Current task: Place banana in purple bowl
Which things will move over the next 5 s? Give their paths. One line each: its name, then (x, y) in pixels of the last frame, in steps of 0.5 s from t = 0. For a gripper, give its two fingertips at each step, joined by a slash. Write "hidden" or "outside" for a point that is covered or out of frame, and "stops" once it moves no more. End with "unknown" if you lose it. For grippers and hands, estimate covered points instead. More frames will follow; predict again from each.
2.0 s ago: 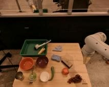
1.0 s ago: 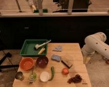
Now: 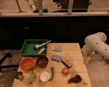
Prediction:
robot's right gripper: (83, 63)/(80, 50) (79, 63)/(71, 52) (69, 63)/(59, 55) (69, 63)/(59, 55) (63, 61)/(52, 54) (53, 59)/(41, 53) (48, 58)/(36, 53) (48, 58)/(36, 53) (44, 56)/(32, 53) (38, 55)/(26, 52) (37, 53)/(26, 49)

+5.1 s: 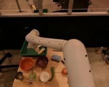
robot's right gripper: (37, 52)/(26, 48) (40, 51)/(31, 46) (42, 52)/(33, 48) (40, 52)/(33, 49) (40, 52)/(34, 50) (41, 52)/(35, 49) (41, 52)/(35, 49) (42, 52)/(36, 49) (42, 52)/(37, 50) (41, 52)/(39, 50) (40, 51)/(40, 51)

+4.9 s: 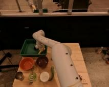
peeled yellow banana: (42, 50) (40, 50) (39, 50) (37, 49) (36, 48) (38, 49) (42, 53) (43, 56) (41, 58) (41, 59) (41, 59)
robot's right gripper: (40, 51)/(40, 51) (40, 51)/(39, 50) (38, 49)/(38, 49) (37, 48)/(36, 48) (35, 47)/(34, 47) (37, 49)/(36, 49) (42, 51)/(41, 51) (42, 56)/(42, 56) (40, 58)/(39, 58) (40, 58)/(39, 58) (41, 59)/(39, 59)

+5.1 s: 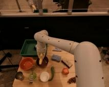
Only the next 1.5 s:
robot's right gripper: (40, 59)/(39, 59) (41, 59)/(39, 59) (41, 59)/(39, 59) (44, 59)/(35, 59)

